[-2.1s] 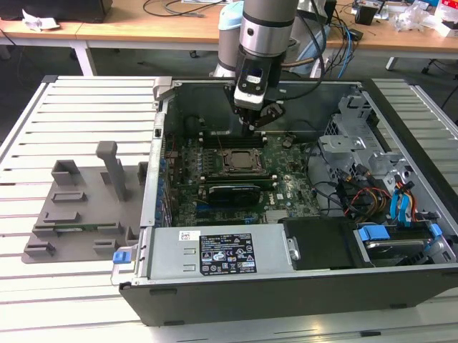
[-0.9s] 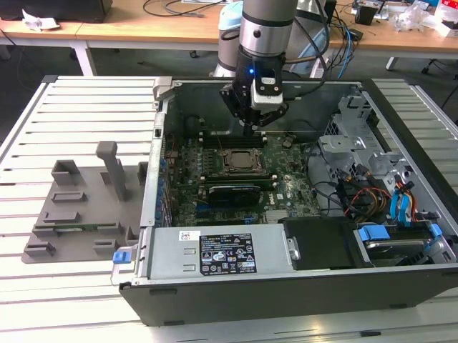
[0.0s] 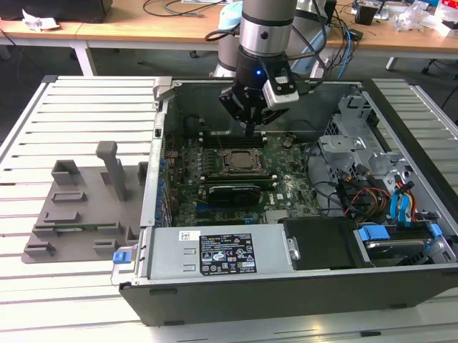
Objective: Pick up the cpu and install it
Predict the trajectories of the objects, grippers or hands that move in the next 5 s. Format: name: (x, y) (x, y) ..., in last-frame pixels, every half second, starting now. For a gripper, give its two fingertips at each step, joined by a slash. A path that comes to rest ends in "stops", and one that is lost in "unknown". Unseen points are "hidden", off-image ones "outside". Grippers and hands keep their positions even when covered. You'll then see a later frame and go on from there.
gripper: (249, 137)/(248, 137) (249, 137)/(249, 137) (249, 136)/(249, 136) (246, 136)/(246, 136) (239, 136)/(239, 136) (234, 136)/(234, 136) (229, 136)/(229, 136) (218, 135)/(218, 135) (207, 134)/(207, 134) stops

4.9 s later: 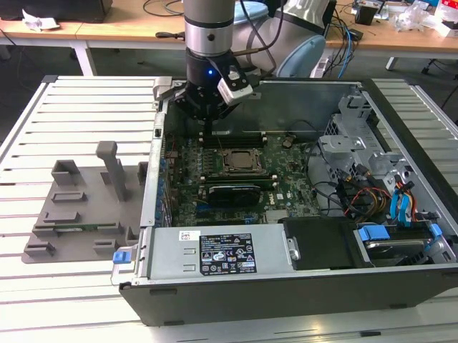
metal CPU socket lever: (220, 141) (220, 141) (221, 141) (223, 141) (226, 141) (229, 141) (231, 141) stops
gripper: (208, 133)/(207, 133) (210, 133)/(210, 133) (213, 133)/(213, 133) (216, 133)/(216, 133) (222, 133)/(222, 133) (229, 133)/(228, 133) (231, 134)/(231, 134) (232, 134)/(231, 134) (231, 138)/(231, 138) (231, 141)/(231, 141) (231, 144)/(230, 144)

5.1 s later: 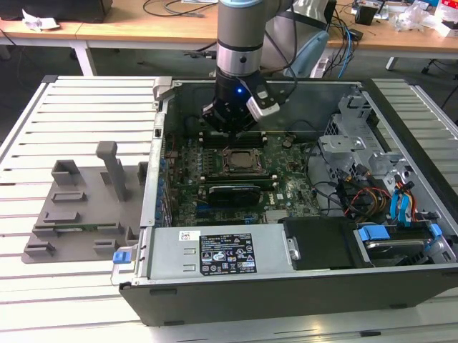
metal CPU socket lever: (233, 141) (233, 141) (235, 143) (238, 144) (238, 146) (239, 147) stops
metal CPU socket lever: (254, 160) (254, 160) (254, 160) (254, 160) (250, 162) (247, 163) (243, 165) stops
gripper: (231, 144)/(230, 144) (231, 144)/(230, 145) (230, 143)/(230, 143) (234, 143)/(234, 143) (238, 147)/(237, 147) (242, 148)/(242, 148) (245, 150)/(245, 150) (245, 148)/(245, 148) (246, 148)/(246, 148) (247, 148)/(246, 148) (248, 154)/(247, 154)

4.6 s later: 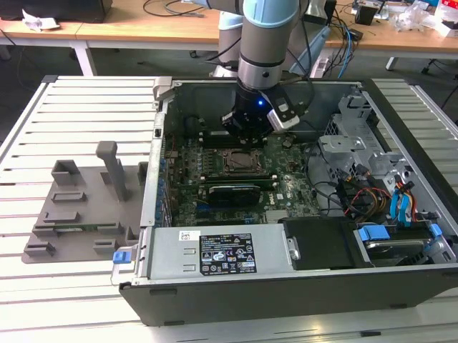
gripper: (247, 150)/(247, 150) (248, 154)/(248, 154) (249, 148)/(249, 148) (250, 145)/(250, 145) (250, 145)/(250, 145) (252, 145)/(251, 145) (258, 145)/(258, 145) (265, 145)/(265, 145) (267, 152)/(267, 152) (268, 156)/(267, 156) (262, 161)/(261, 161)

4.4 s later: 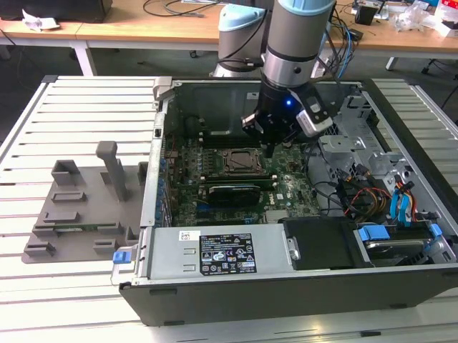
gripper: (267, 155)/(267, 155) (266, 160)/(265, 160) (255, 161)/(255, 161) (251, 165)/(250, 165) (245, 168)/(245, 168) (236, 170)/(236, 170) (225, 175)/(225, 175) (221, 176)/(221, 176) (221, 174)/(220, 174) (220, 172)/(220, 172) (224, 170)/(223, 170)

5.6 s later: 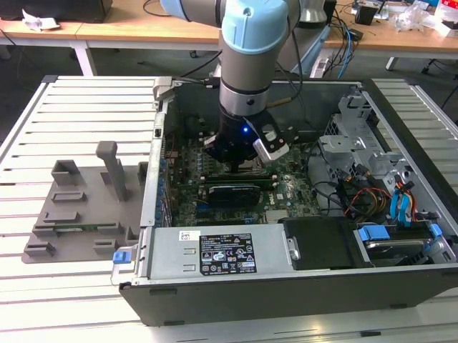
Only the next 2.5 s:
gripper: (231, 170)/(231, 170) (240, 170)/(240, 170) (246, 165)/(246, 165) (247, 161)/(247, 161) (247, 157)/(247, 157) (247, 150)/(247, 150)

